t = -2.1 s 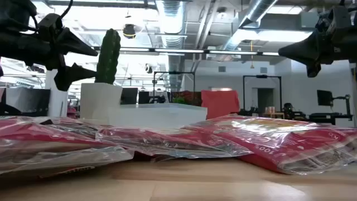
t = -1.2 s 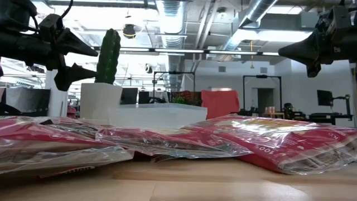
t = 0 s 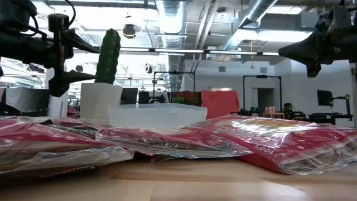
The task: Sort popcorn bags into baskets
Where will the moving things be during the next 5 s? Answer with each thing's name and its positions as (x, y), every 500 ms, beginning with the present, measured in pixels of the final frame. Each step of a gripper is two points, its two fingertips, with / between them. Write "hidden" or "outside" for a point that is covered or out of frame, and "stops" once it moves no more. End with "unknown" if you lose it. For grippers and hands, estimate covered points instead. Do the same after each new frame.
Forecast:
robot's left gripper: (97, 76)/(99, 53) (101, 59)/(103, 35) (76, 87)/(91, 78) (91, 116)/(85, 109) (45, 135)/(36, 126) (46, 132)/(46, 132) (100, 90)/(100, 90) (142, 40)/(144, 35) (106, 47)/(111, 38) (58, 84)/(71, 81) (38, 123)/(55, 119)
robot's right gripper: (279, 52)/(279, 54) (279, 51)/(279, 53) (280, 50)/(279, 52) (280, 51)/(279, 53) (280, 51)/(279, 53) (280, 51)/(279, 53) (280, 48)/(279, 50) (284, 17)/(283, 20) outside/(289, 7) (281, 15)/(280, 26) (269, 28)/(271, 40)

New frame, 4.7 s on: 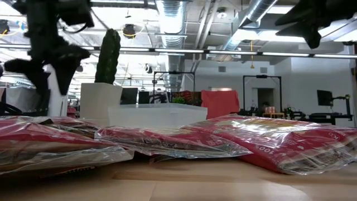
red popcorn bag: (62, 122) (62, 122) (86, 118) (110, 105) (120, 92) (109, 127) (109, 127) (109, 127) (122, 128) (135, 128) (142, 128)
robot's left gripper: (48, 99)/(63, 95) (32, 135)/(49, 128) (40, 141)/(41, 141) (96, 98)/(96, 98) (132, 44)/(132, 44) (113, 55)/(115, 51) (66, 105)/(93, 95) (74, 136)/(100, 120) (89, 147)/(102, 139) (109, 127)/(110, 127) (134, 73)/(134, 73)
robot's right gripper: (274, 25)/(275, 36) (269, 27)/(271, 39) (269, 28)/(271, 40) (269, 30)/(271, 40) (269, 31)/(271, 39) (271, 36)/(272, 44) (267, 49)/(269, 57) (265, 53)/(266, 61) (258, 54)/(261, 62) (252, 51)/(254, 58) (253, 47)/(254, 53)

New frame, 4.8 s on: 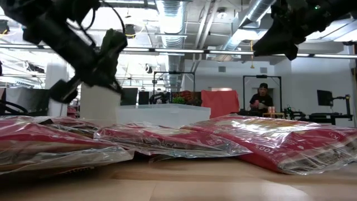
red popcorn bag: (142, 128) (142, 128) (142, 128) (137, 128) (126, 127) (100, 126) (96, 116) (114, 105) (141, 97) (159, 95) (154, 111)
robot's left gripper: (126, 92)/(126, 92) (111, 93)/(116, 89) (85, 119)/(104, 107) (92, 127)/(105, 113) (85, 132)/(99, 118) (84, 133)/(95, 123) (91, 125)/(91, 125) (119, 71)/(119, 70) (152, 57)/(152, 57) (163, 87)/(163, 87) (154, 100)/(158, 98)
robot's right gripper: (252, 48)/(254, 54) (252, 66)/(253, 71) (218, 94)/(218, 94) (183, 123)/(183, 123) (148, 132)/(148, 132) (124, 127)/(124, 127) (133, 99)/(133, 99) (184, 10)/(184, 11) (207, 1)/(207, 2) (211, 6)/(211, 6) (212, 4)/(213, 5)

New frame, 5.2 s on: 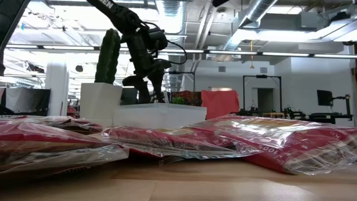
red popcorn bag: (73, 127) (73, 127) (73, 127) (73, 127) (73, 127) (73, 127) (73, 127) (106, 128) (171, 130) (200, 131) (200, 131)
red popcorn bag: (22, 124) (22, 124) (22, 124) (22, 124) (22, 124) (22, 124) (22, 124) (51, 127) (112, 131) (139, 131) (139, 131)
red popcorn bag: (40, 148) (40, 148) (40, 148) (40, 148) (40, 148) (40, 148) (40, 148) (60, 149) (108, 150) (131, 150) (131, 150)
red popcorn bag: (178, 143) (178, 143) (178, 143) (178, 143) (178, 143) (178, 143) (178, 143) (230, 144) (288, 145) (304, 146) (304, 146)
red popcorn bag: (282, 143) (282, 143) (282, 143) (282, 143) (282, 143) (282, 143) (282, 143) (302, 137) (334, 131) (347, 130) (347, 130)
robot's left gripper: (151, 100)/(159, 97) (171, 95)/(171, 95) (164, 124)/(164, 124) (152, 123)/(152, 123) (124, 57)/(125, 57) outside outside outside (136, 115)/(136, 115) (141, 94)/(147, 89) (154, 93)/(167, 80)
robot's right gripper: (214, 5)/(214, 7) (215, 7)/(215, 7) (215, 7)/(216, 7) (217, 8)/(217, 9) (223, 12)/(224, 13) (220, 14)/(220, 15) (220, 15)/(220, 16) (220, 16)/(220, 16) (220, 18)/(220, 19) (224, 62)/(225, 62) (224, 94)/(225, 94)

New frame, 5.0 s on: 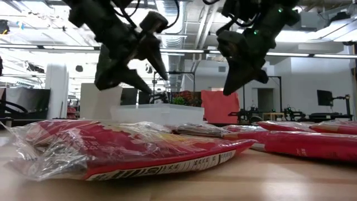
red popcorn bag: (200, 131) (200, 131) (198, 130) (195, 130) (197, 124) (203, 109) (213, 59) (173, 76) (164, 92) (162, 105) (164, 113)
red popcorn bag: (139, 131) (141, 133) (140, 132) (140, 130) (144, 130) (157, 131) stops
red popcorn bag: (131, 150) (131, 150) (131, 150) (131, 150) (135, 150) (146, 151) stops
robot's left gripper: (154, 93)/(167, 80) (175, 127)/(188, 112) (156, 122)/(171, 110) (164, 141)/(179, 128) (179, 135)/(191, 123) (195, 116)/(196, 115) (221, 42)/(221, 42) (167, 75)/(168, 74) (160, 89)/(160, 89) (160, 100)/(161, 99) (158, 104)/(164, 99)
robot's right gripper: (224, 94)/(225, 94) (236, 106)/(236, 107) (229, 119)/(230, 119) (228, 138)/(229, 138) (219, 131)/(219, 132) (229, 85)/(229, 86) (245, 53)/(245, 53) (246, 56)/(246, 56) stops

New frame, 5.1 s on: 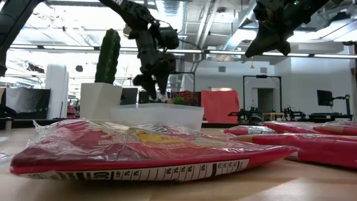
red popcorn bag: (159, 132) (159, 132) (159, 132) (157, 131) (149, 128) (143, 119) (148, 83) (152, 47) (153, 59) (148, 90) (144, 97)
robot's left gripper: (157, 99)/(164, 94) (128, 64)/(136, 54) (101, 107)/(122, 92) (91, 115)/(111, 99) (107, 149)/(128, 129) (115, 146)/(131, 131) (132, 110)/(132, 110) (140, 34)/(140, 34) (149, 55)/(149, 55) (145, 82)/(145, 82) (141, 91)/(141, 91)
robot's right gripper: (245, 55)/(246, 56) (247, 55)/(247, 56) (229, 81)/(229, 81) (210, 113)/(211, 114) (188, 130)/(189, 131) (164, 125)/(165, 125) (189, 56)/(189, 57) (223, 21)/(223, 21) (230, 25)/(231, 25) (233, 30)/(233, 30) (233, 36)/(233, 36)

